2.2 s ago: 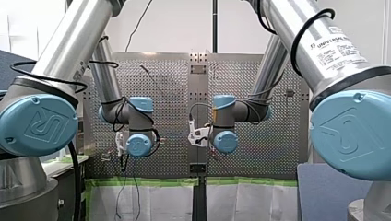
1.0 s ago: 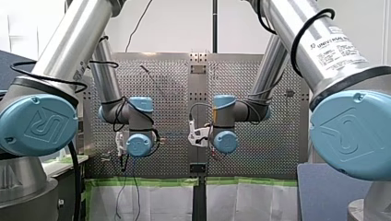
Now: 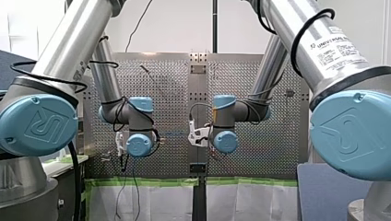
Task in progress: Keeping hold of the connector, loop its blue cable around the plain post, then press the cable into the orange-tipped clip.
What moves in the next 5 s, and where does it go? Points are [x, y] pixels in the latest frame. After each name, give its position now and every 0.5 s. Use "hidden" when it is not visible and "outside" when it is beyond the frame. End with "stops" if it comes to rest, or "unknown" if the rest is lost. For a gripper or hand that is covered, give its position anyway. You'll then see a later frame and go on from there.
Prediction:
blue cable with connector: [141, 160] [141, 160] [141, 160] [141, 160] [141, 160] [140, 162] [137, 170] [136, 174] [137, 169] [139, 161] [138, 153]
robot's left gripper: [154, 135] [154, 135] [154, 135] [154, 135] [154, 135] [154, 135] [153, 148] [153, 149] [152, 135] [155, 114] [151, 90]
robot's right gripper: [210, 130] [210, 130] [210, 130] [210, 130] [210, 130] [210, 130] [204, 145] [205, 165] [205, 154] [201, 124] [201, 95]

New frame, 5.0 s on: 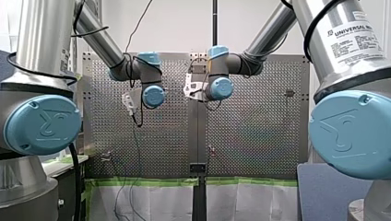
blue cable with connector: [138, 153] [138, 142] [132, 127] [130, 122] [131, 124] [129, 127] [130, 129] [134, 132] [137, 135] [136, 135] [139, 130]
robot's left gripper: [151, 90] [145, 66] [137, 45] [133, 39] [129, 58] [120, 77] [118, 83] [129, 85] [133, 90] [133, 92] [136, 102]
robot's right gripper: [201, 95] [201, 65] [201, 49] [199, 49] [197, 52] [195, 60] [194, 74] [193, 91] [187, 101] [186, 111] [191, 136]

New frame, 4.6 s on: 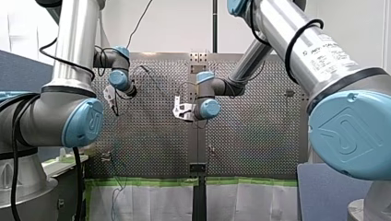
blue cable with connector: [136, 134] [139, 129] [143, 128] [146, 127] [150, 125] [151, 124] [153, 123] [154, 122] [155, 120] stops
robot's left gripper: [133, 92] [136, 102] [135, 101] [135, 105] [135, 105] stops
robot's right gripper: [187, 116] [192, 140] [198, 159] [209, 174] [218, 186] [220, 194] [225, 180] [227, 168] [234, 153] [239, 152] [242, 158]

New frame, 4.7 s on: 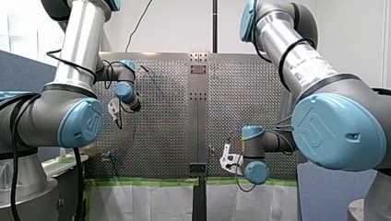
robot's left gripper: [137, 107] [137, 107] [131, 112] [125, 109] [124, 103] [127, 93] [128, 88] [130, 77] [125, 55] [131, 48] [140, 46]

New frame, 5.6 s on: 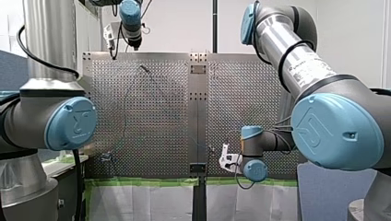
robot's left gripper: [135, 45] [130, 51] [131, 55] [132, 55] [139, 61] [154, 75] [169, 74] [165, 78] [158, 83] [152, 86] [154, 93]

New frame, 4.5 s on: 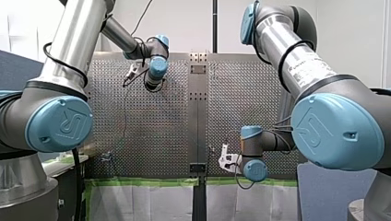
robot's left gripper: [152, 86] [154, 93] [155, 99] [158, 108] [164, 111] [173, 123] [181, 139] [188, 150] [197, 160] [203, 162] [204, 161]

